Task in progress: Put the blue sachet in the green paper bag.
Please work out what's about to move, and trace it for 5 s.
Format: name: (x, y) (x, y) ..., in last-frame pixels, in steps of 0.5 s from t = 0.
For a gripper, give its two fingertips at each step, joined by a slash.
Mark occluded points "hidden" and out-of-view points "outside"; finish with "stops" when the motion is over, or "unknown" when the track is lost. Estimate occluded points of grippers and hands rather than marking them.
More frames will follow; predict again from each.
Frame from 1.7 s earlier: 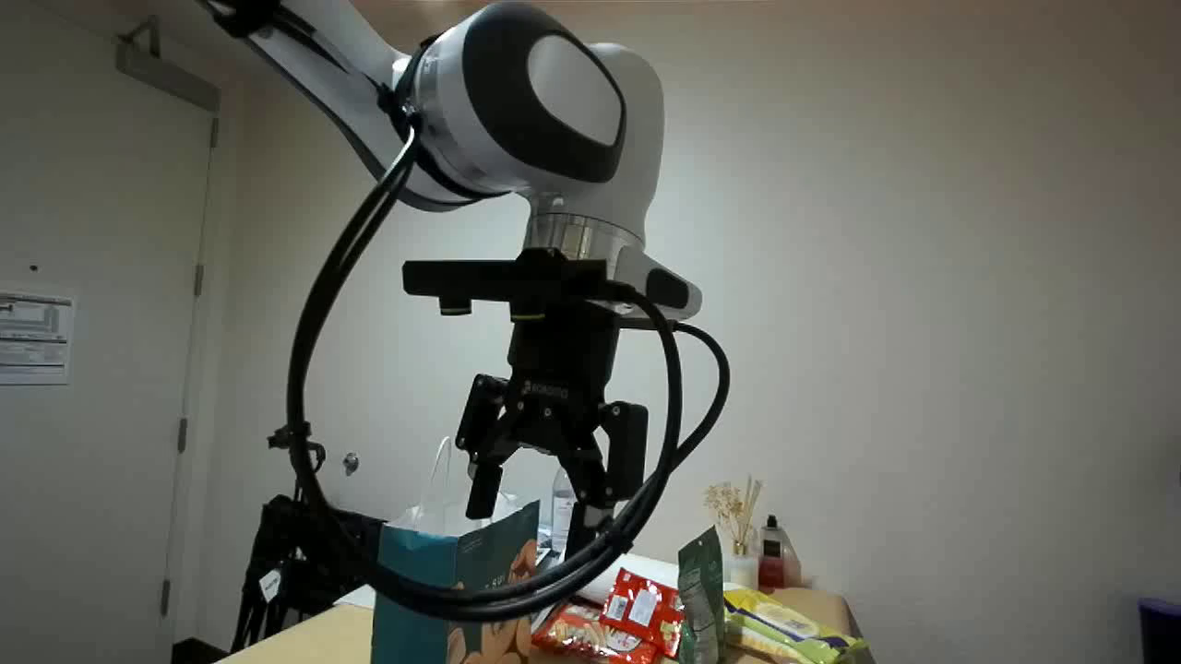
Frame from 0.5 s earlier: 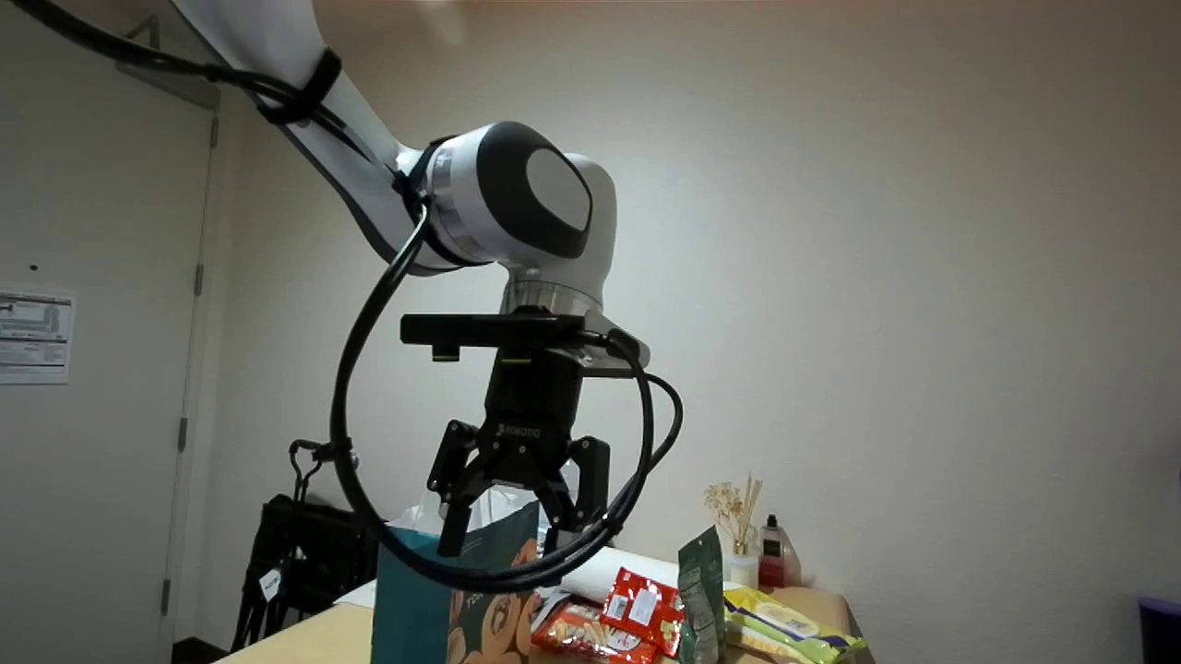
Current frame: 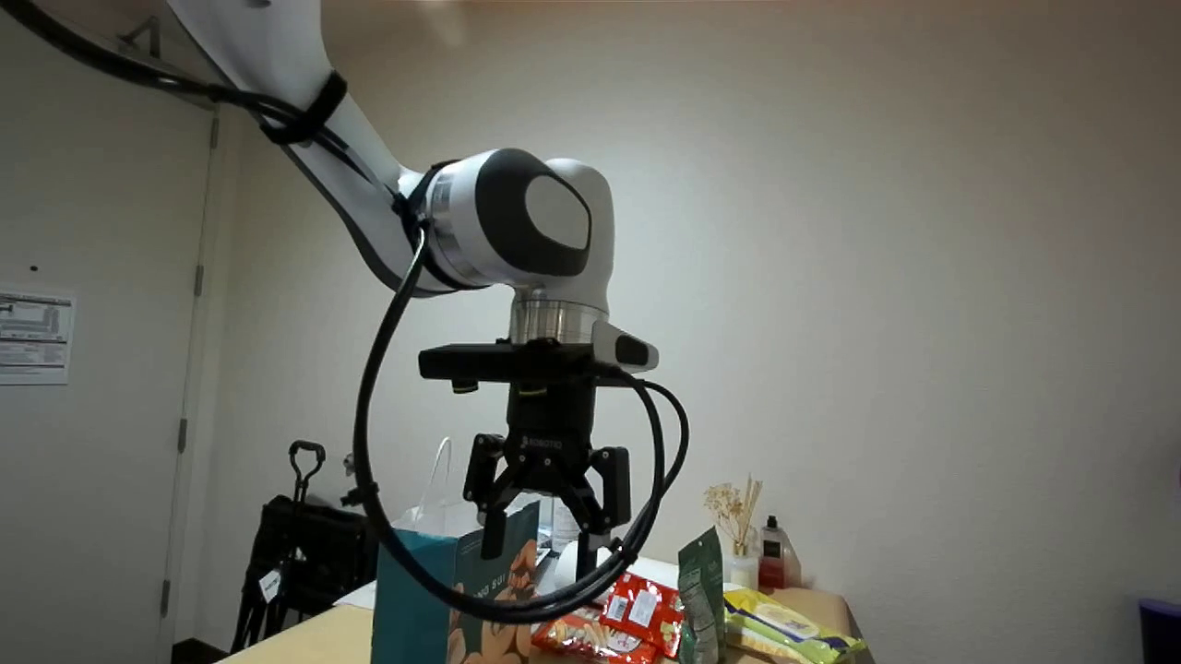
gripper: (581, 582)/(495, 560) (593, 598)/(510, 580) (584, 628)/(500, 612) (600, 649)/(516, 638) (602, 647)/(519, 638) (624, 642)/(541, 643) (623, 643)/(547, 634) (633, 646)/(559, 637) (656, 658)/(582, 649) outside outside

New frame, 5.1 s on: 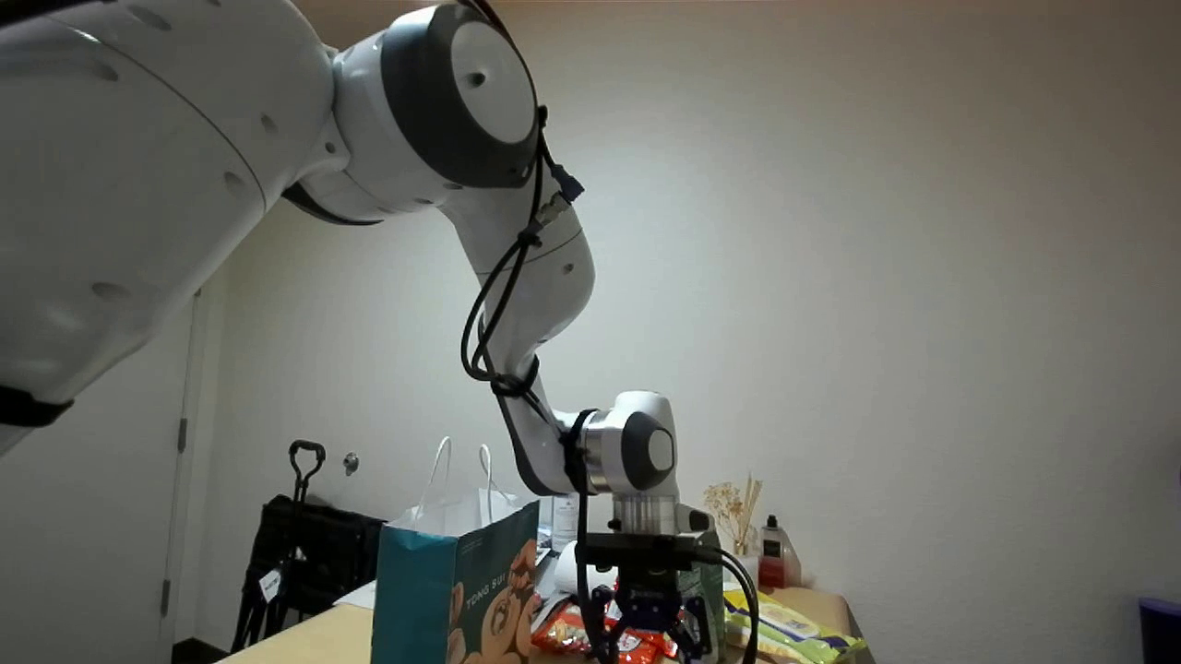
blue sachet: hidden hidden hidden hidden hidden hidden hidden hidden (640, 624) (639, 623) (612, 529)
gripper: outside outside outside outside outside outside outside outside (641, 629)/(633, 628) (642, 638)/(635, 638) (613, 539)/(607, 540)

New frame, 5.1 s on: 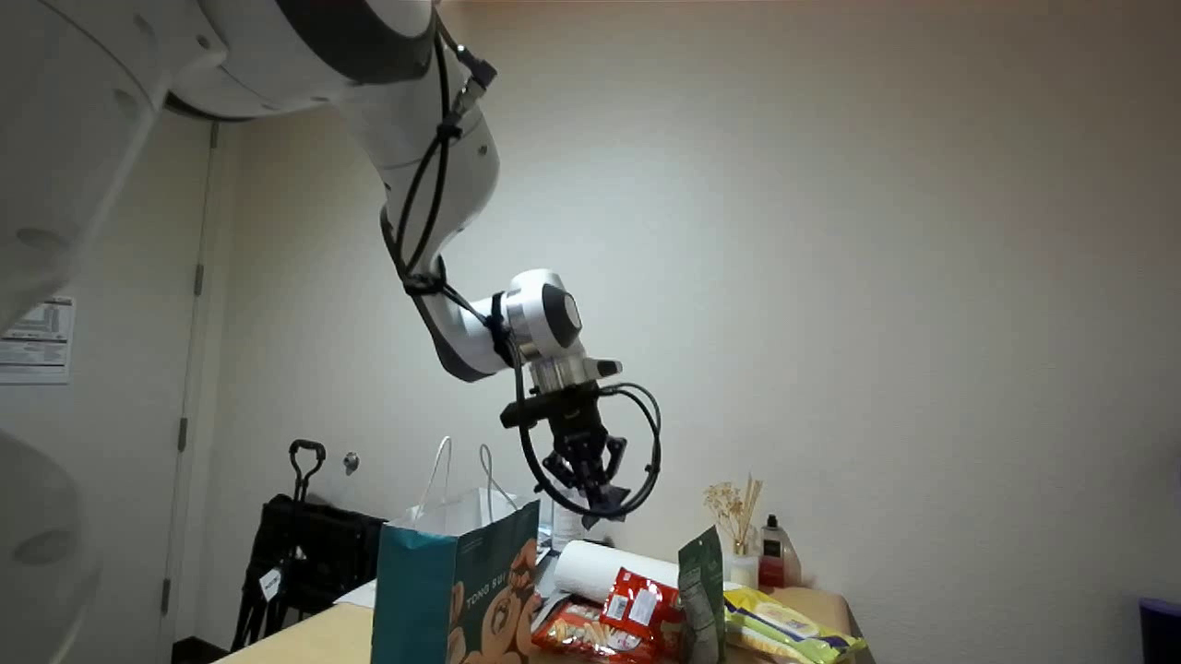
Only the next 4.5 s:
blue sachet: (605, 504) (593, 457) (584, 452) (536, 429) (496, 422) (472, 447) (460, 476) hidden hidden hidden
gripper: (604, 510)/(598, 511) (596, 464)/(591, 466) (586, 457)/(581, 459) (531, 427)/(526, 430) (496, 424)/(490, 426) (469, 448)/(464, 449) (469, 454)/(452, 460) (478, 444)/(438, 459) (487, 390)/(443, 410) (491, 371)/(448, 393)

